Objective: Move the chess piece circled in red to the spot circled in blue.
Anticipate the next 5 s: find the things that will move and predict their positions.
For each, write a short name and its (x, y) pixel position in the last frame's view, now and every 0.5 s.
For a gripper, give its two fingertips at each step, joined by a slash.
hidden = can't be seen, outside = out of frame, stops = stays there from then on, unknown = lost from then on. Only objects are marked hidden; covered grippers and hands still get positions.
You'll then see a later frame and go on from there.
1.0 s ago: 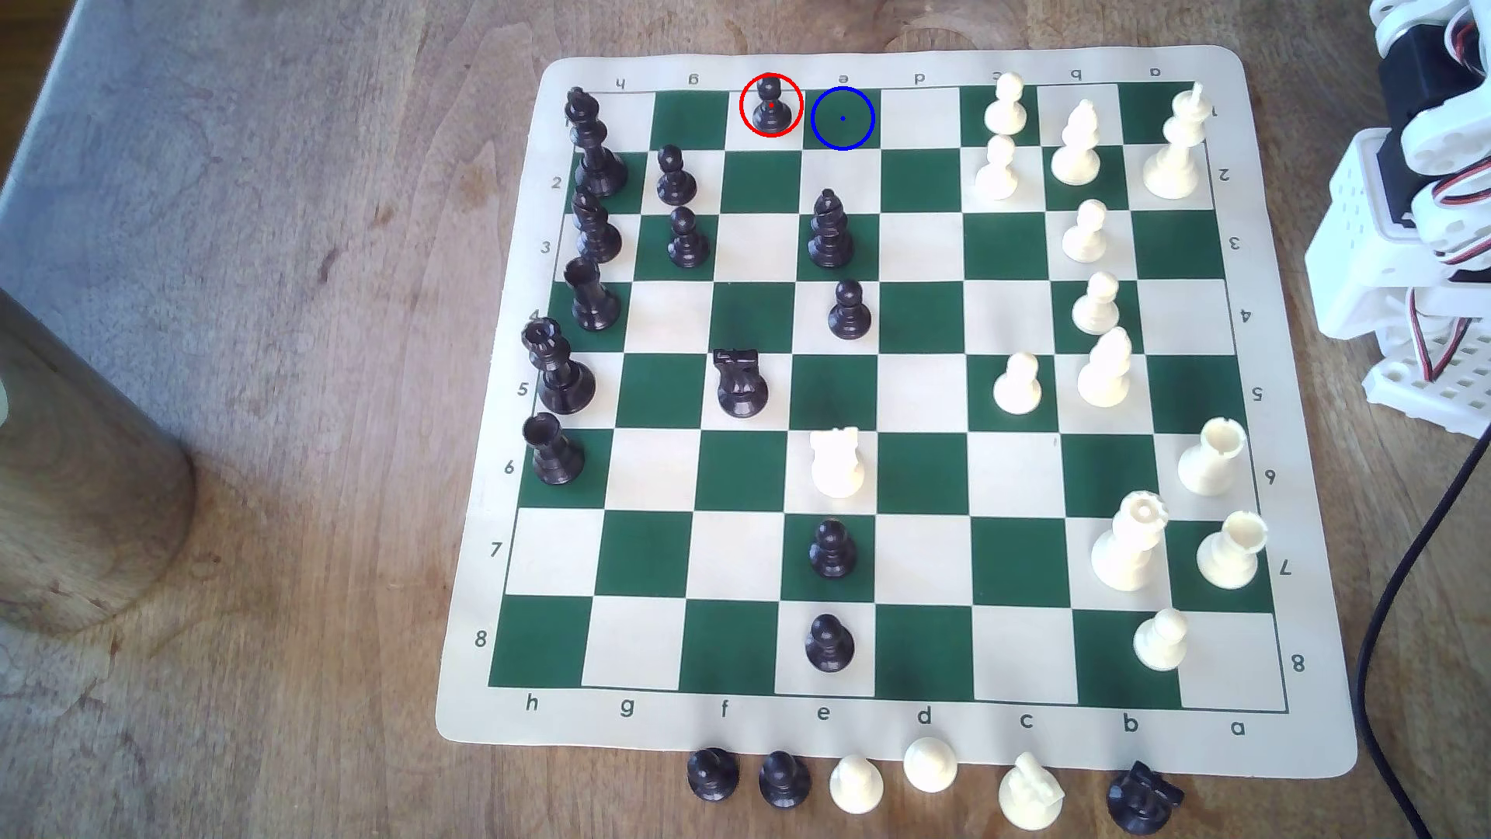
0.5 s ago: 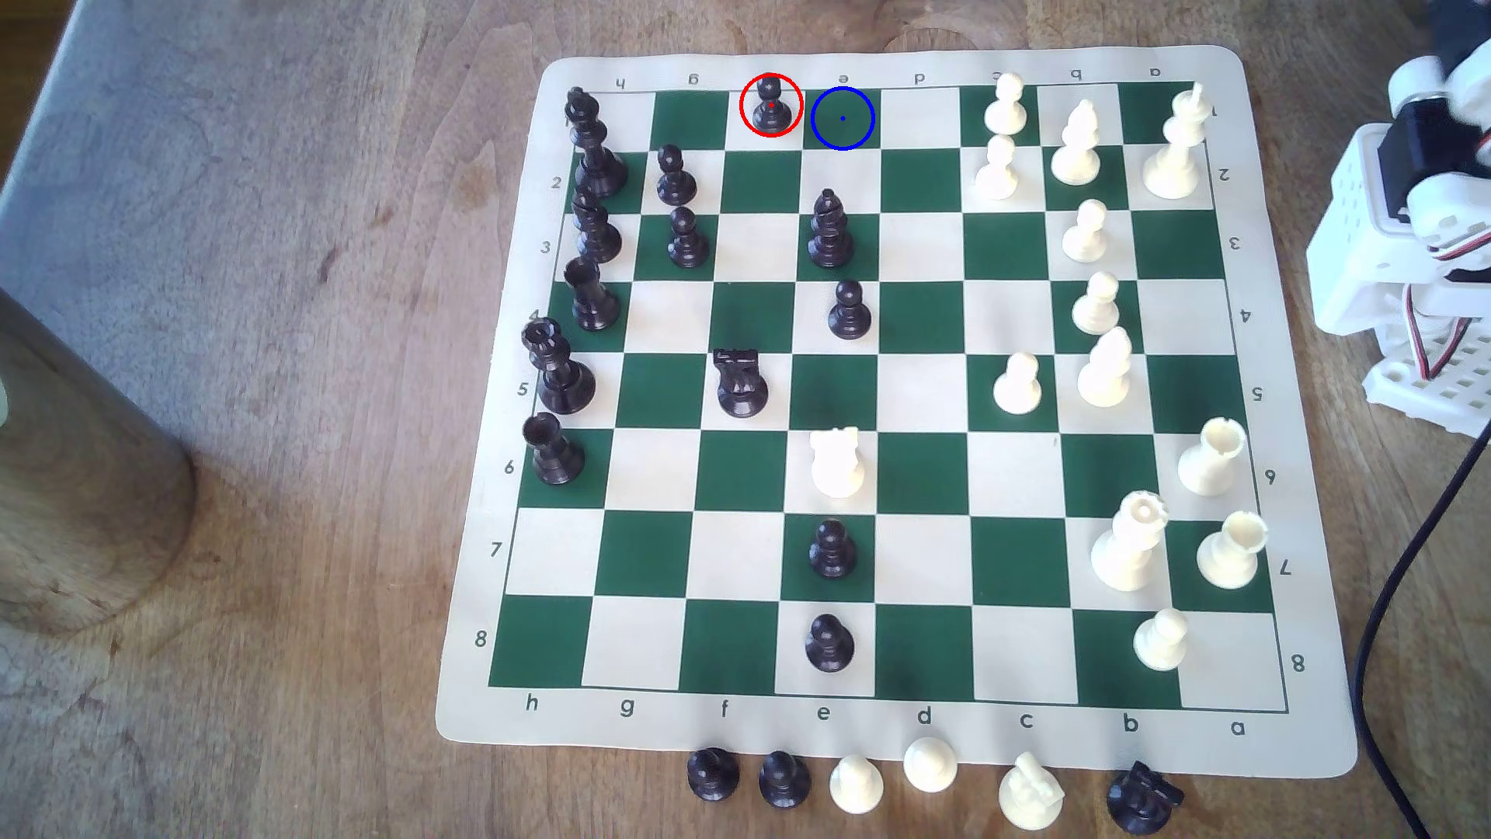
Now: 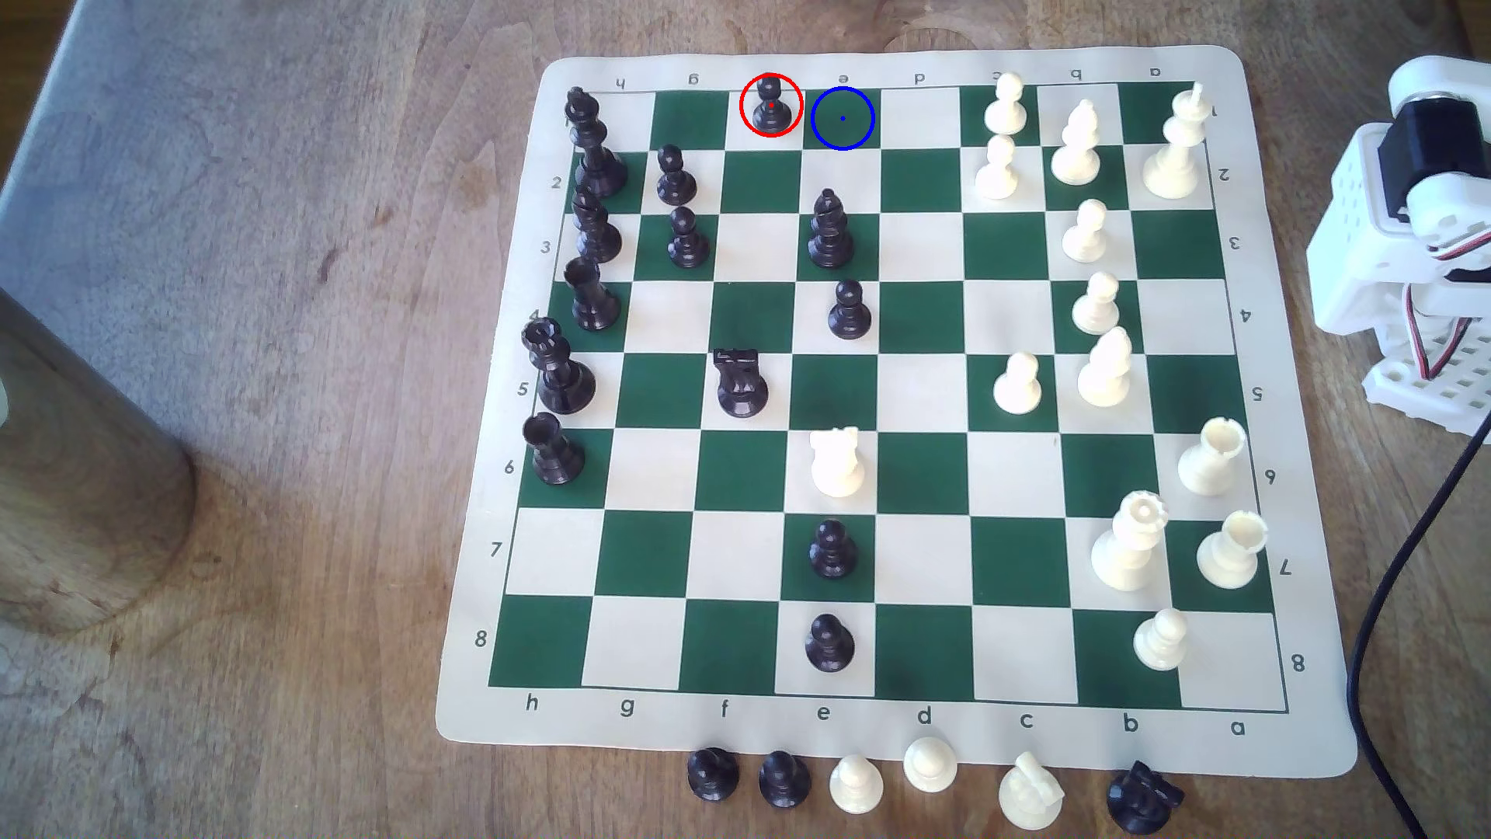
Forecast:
gripper: outside outside outside/(936, 14) outside/(864, 28) (895, 9)/(865, 46) (846, 41)/(815, 75) (800, 61)/(772, 92) (783, 75)/(757, 105) (776, 90)/(751, 116) (770, 86)/(750, 107) (770, 84)/(763, 92)

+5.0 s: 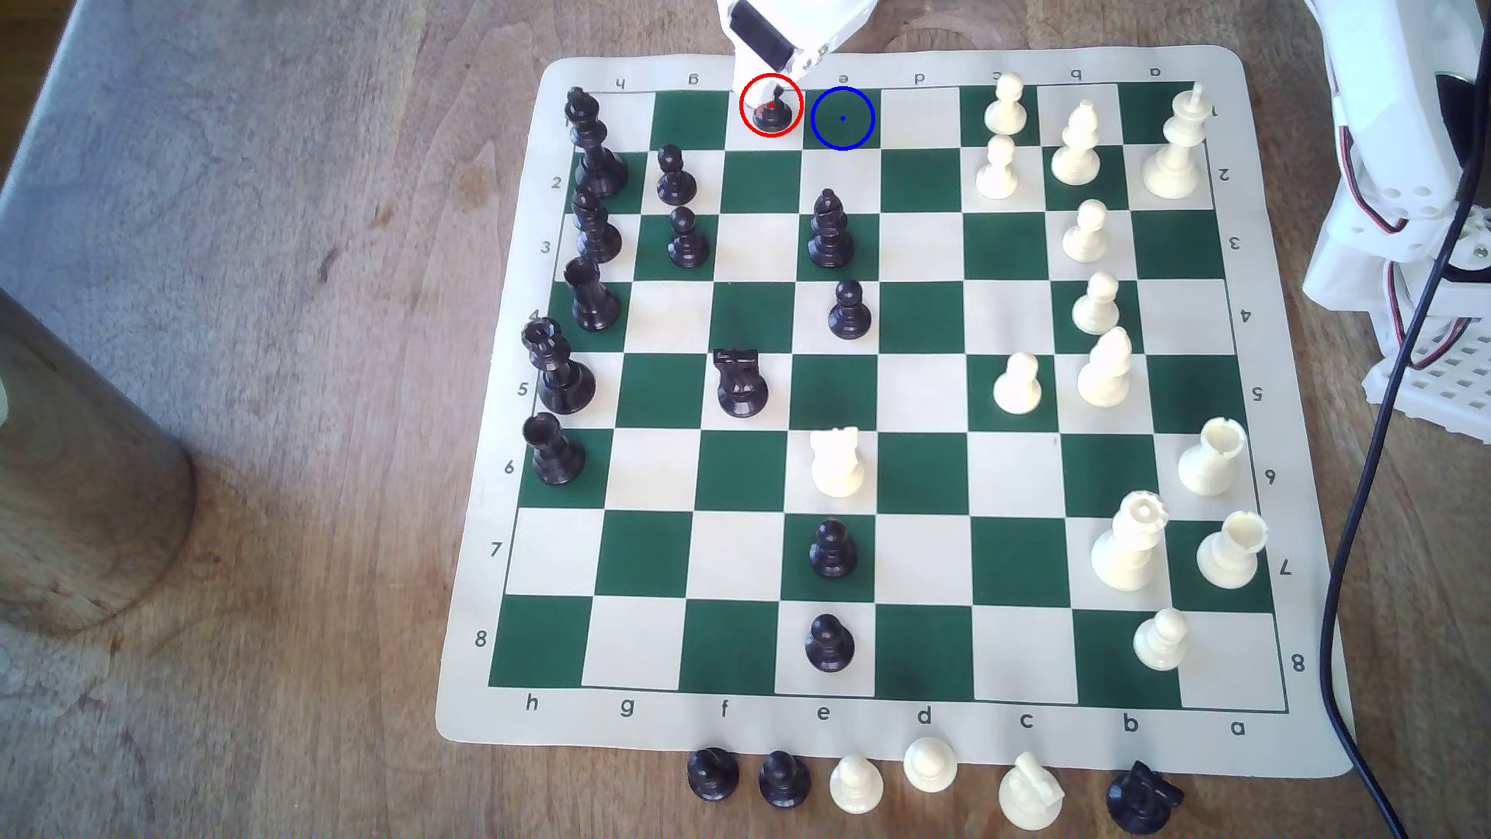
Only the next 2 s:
black pawn: (771, 105) (745, 23) (818, 63) (832, 79) (840, 95)
gripper: (770, 84)/(763, 92) outside (813, 38)/(806, 46) (827, 58)/(820, 65) (836, 76)/(829, 84)

